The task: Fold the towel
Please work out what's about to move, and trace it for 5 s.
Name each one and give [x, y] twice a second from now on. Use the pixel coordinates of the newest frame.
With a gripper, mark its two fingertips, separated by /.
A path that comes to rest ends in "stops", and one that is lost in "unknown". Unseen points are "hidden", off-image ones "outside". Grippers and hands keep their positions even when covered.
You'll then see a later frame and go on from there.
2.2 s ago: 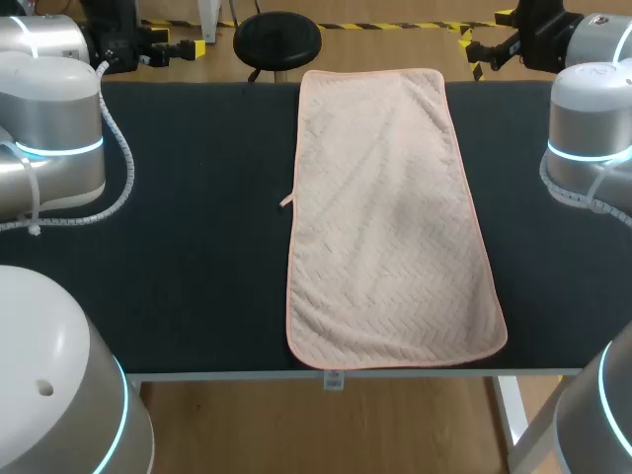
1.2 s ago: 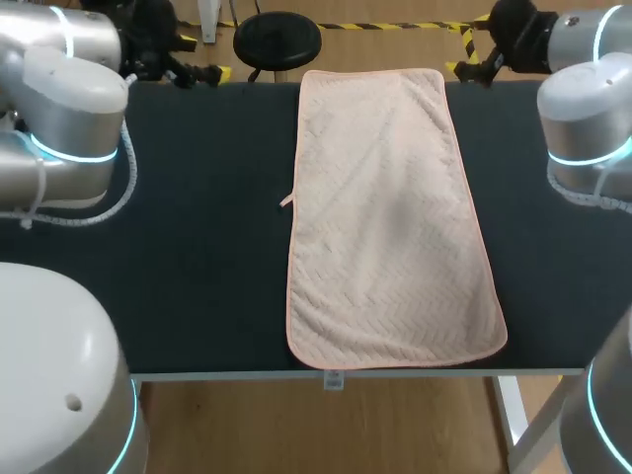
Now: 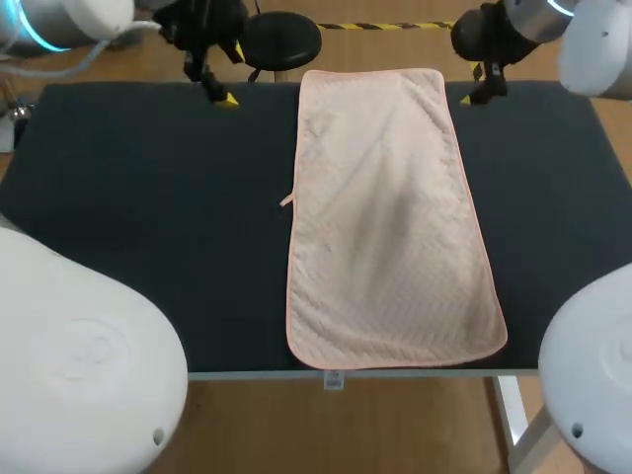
pink towel: [387, 227] [387, 227] [387, 227] [387, 227] [387, 227] [387, 227] [387, 227] [387, 227] [387, 228] [386, 228] [380, 208]
robot's left gripper: [242, 65]/[236, 103] [267, 101]/[264, 138] [290, 126]/[286, 161] [305, 148]/[302, 181] [314, 157]/[313, 189] [311, 158]/[311, 189] [303, 160]/[304, 190] [300, 163]/[301, 193] [304, 162]/[304, 190] [306, 175]/[306, 181] [307, 167]/[307, 167]
robot's right gripper: [462, 103]/[457, 60] [463, 127]/[458, 87] [461, 148]/[459, 110] [465, 169]/[461, 134] [468, 182]/[463, 148] [461, 188]/[456, 155] [458, 185]/[451, 153] [457, 192]/[450, 162] [454, 192]/[448, 170] [450, 184]/[450, 182] [451, 178]/[451, 178]

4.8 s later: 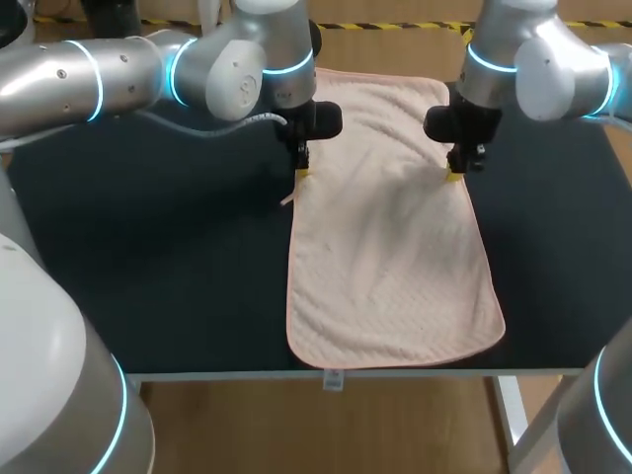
pink towel: [386, 227] [371, 180] [355, 134] [340, 87] [322, 51] [310, 78] [304, 131] [311, 182] [313, 199] [314, 208] [314, 212]
robot's left gripper: [307, 174]/[307, 174] [303, 146]/[303, 146] [271, 75]/[271, 75] outside outside outside [193, 76]/[193, 76] [207, 140]/[207, 140] [217, 152]/[217, 152] [220, 151]/[220, 151] [220, 127]/[216, 148]
robot's right gripper: [450, 182]/[450, 181] [450, 149]/[449, 148] [438, 71]/[437, 70] outside outside [410, 11]/[410, 9] [409, 70]/[408, 69] [408, 136]/[408, 135] [403, 157]/[402, 156] [395, 158]/[395, 156] [396, 149]/[387, 119]

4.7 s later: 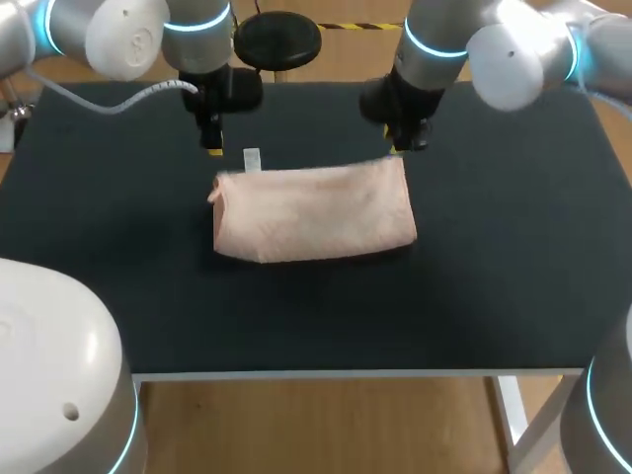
robot's left gripper: [220, 147]/[220, 154] [214, 110]/[206, 142] [184, 112]/[179, 146] stops
robot's right gripper: [393, 156]/[389, 144] [399, 148]/[386, 108] [395, 141]/[382, 100] [398, 140]/[383, 99] [397, 138]/[393, 97] [396, 154]/[408, 122] [393, 142]/[414, 127] [389, 166]/[410, 171] [396, 191]/[417, 206] [388, 202]/[411, 216] [378, 203]/[400, 218]

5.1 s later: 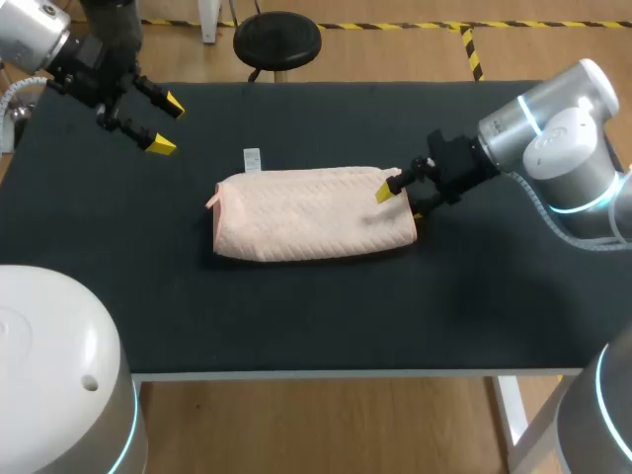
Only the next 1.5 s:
pink towel: [314, 213] [313, 213] [308, 209] [278, 206]
robot's right gripper: [375, 202]/[398, 218] [363, 203]/[382, 217] [357, 200]/[360, 201] [289, 181]/[291, 182]

